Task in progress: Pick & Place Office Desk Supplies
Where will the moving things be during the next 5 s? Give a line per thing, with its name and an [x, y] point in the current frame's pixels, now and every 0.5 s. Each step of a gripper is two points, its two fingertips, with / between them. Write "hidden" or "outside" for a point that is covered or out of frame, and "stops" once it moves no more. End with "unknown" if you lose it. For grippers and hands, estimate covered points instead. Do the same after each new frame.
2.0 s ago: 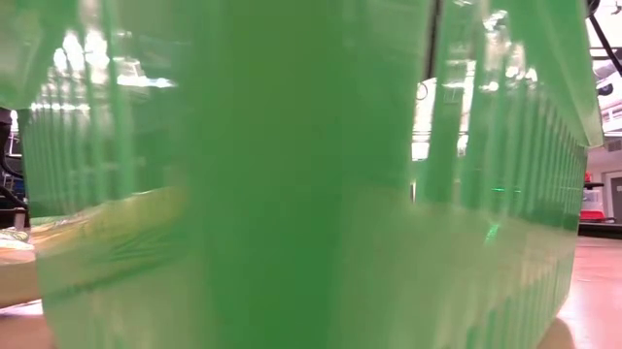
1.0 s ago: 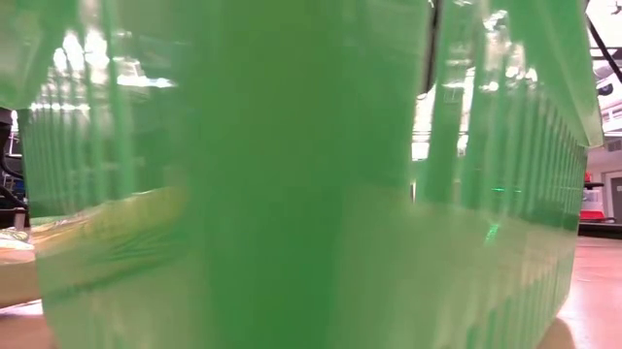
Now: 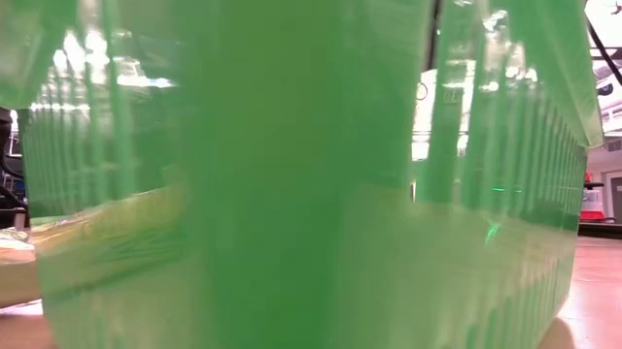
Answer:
robot's left gripper: outside outside outside outside outside [235, 16]/outside [236, 28]/[215, 7] [247, 7]/outside [261, 29]/[240, 9] [273, 45]/[255, 29] [271, 44]/[264, 38]
robot's right gripper: [287, 80]/[288, 83] [278, 32]/[281, 37] [278, 16]/[281, 23] outside [277, 9]/[280, 17] [271, 36]/[274, 43] [272, 42]/[275, 48] [272, 58]/[276, 63] [266, 78]/[270, 83] stops

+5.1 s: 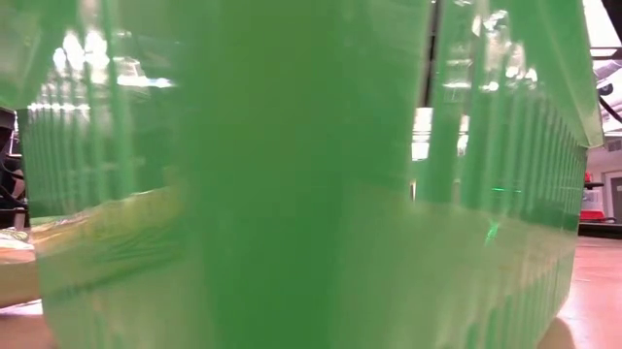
green plastic basket: [306, 174] [306, 174] [306, 174] [306, 174] [306, 174] [306, 174] [306, 174] [306, 174] [327, 175] [379, 177] [431, 179]
robot's left gripper: [270, 43]/[265, 39] [259, 51]/[255, 48] [265, 64]/[264, 61] [272, 68]/[272, 68] [263, 67]/[263, 67] [294, 8]/[294, 8] outside outside outside outside outside
robot's right gripper: [265, 75]/[269, 80] [261, 76]/[271, 92] [260, 74]/[270, 90] [259, 62]/[263, 83] [260, 67]/[262, 88] [267, 62]/[263, 82] [268, 70]/[264, 88] [268, 82]/[264, 97] [285, 85]/[271, 105] [417, 86]/[337, 120] outside

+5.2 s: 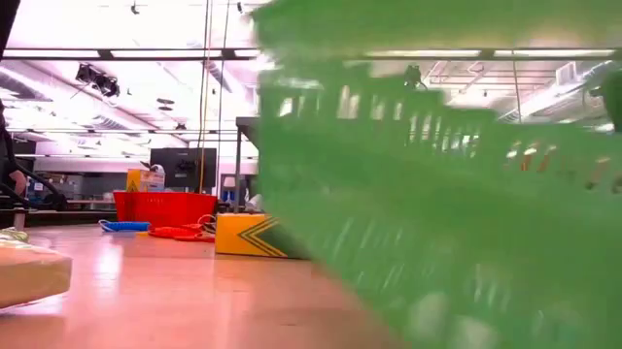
green plastic basket: [452, 179] [452, 196] [452, 196] [452, 196] [452, 196] [449, 196] [441, 195] [429, 194] stops
yellow crayon box: hidden hidden hidden hidden hidden hidden [283, 72] [251, 78] [237, 97] hidden hidden
robot's left gripper: outside outside outside outside outside [306, 30]/[307, 30] [262, 46]/[262, 46] [244, 54]/[245, 54] [234, 78]/[234, 78] [226, 95]/[226, 95] [221, 107]/[221, 107]

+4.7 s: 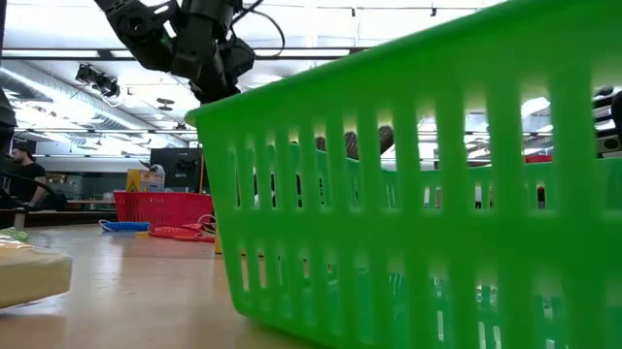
yellow crayon box: hidden hidden hidden hidden [279, 143] [322, 77] hidden hidden [202, 153] [195, 154] [183, 155]
gray perforated basket: [321, 163] [321, 163] [363, 147] [374, 143] [391, 134] [432, 109] [496, 141] [534, 152] stops
robot's left gripper: [223, 102]/[223, 102] [220, 109]/[220, 109] [264, 125]/[264, 125] [256, 159]/[256, 159] [304, 111]/[304, 111] [312, 62]/[312, 62] [232, 108]/[232, 108] [226, 128]/[226, 128] [208, 138]/[208, 138] [193, 125]/[193, 125] [175, 122]/[175, 122]
robot's right gripper: outside outside outside outside outside outside outside/[614, 216] outside/[583, 228] outside/[584, 233] stops

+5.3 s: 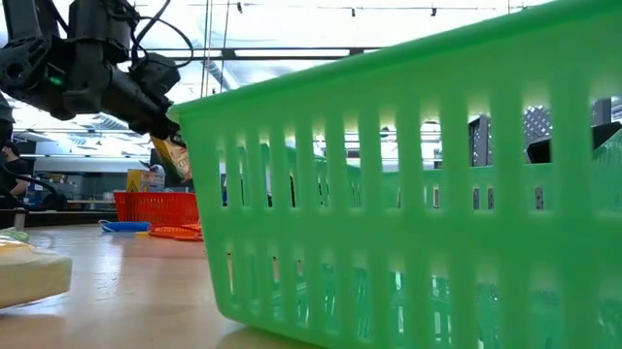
yellow crayon box: [176, 156] [175, 174] [178, 191] [185, 192] stops
robot's left gripper: [175, 127]/[175, 127] [174, 139]/[174, 139] [177, 171]/[178, 171] [195, 165]/[200, 167] [210, 153]/[222, 158] [263, 115]/[276, 117] [345, 85]/[354, 81] [418, 32]/[424, 29] [456, 31]/[456, 31] [472, 21]/[472, 21] [451, 48]/[451, 48]
robot's right gripper: outside/[584, 234] outside/[578, 233] outside/[578, 233] outside/[578, 235] outside/[579, 240] outside/[569, 239] outside/[563, 228] outside/[571, 224] outside/[569, 246] outside/[560, 262] [620, 251]/[513, 235]

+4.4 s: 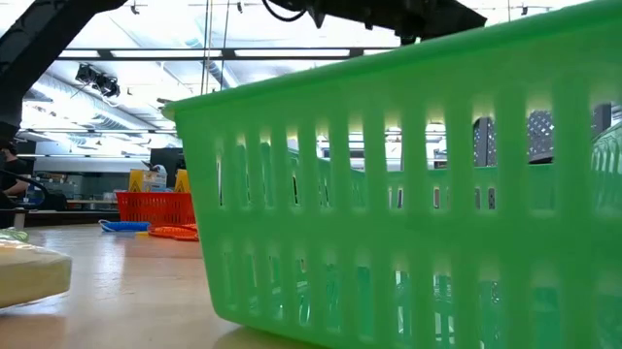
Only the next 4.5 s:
robot's left gripper: [479, 23]/[479, 23] [454, 38]/[454, 38] outside outside outside [288, 78]/[288, 78] [238, 111]/[238, 111] [226, 105]/[226, 105] [212, 102]/[211, 102] [210, 112]/[209, 112]
robot's right gripper: outside/[565, 263] outside/[535, 251] [542, 129]/[538, 131] [581, 51]/[581, 51] [590, 57]/[590, 57] [529, 71]/[529, 71] [472, 95]/[472, 95] [462, 106]/[464, 113] [464, 231]/[474, 242] [450, 189]/[452, 196]

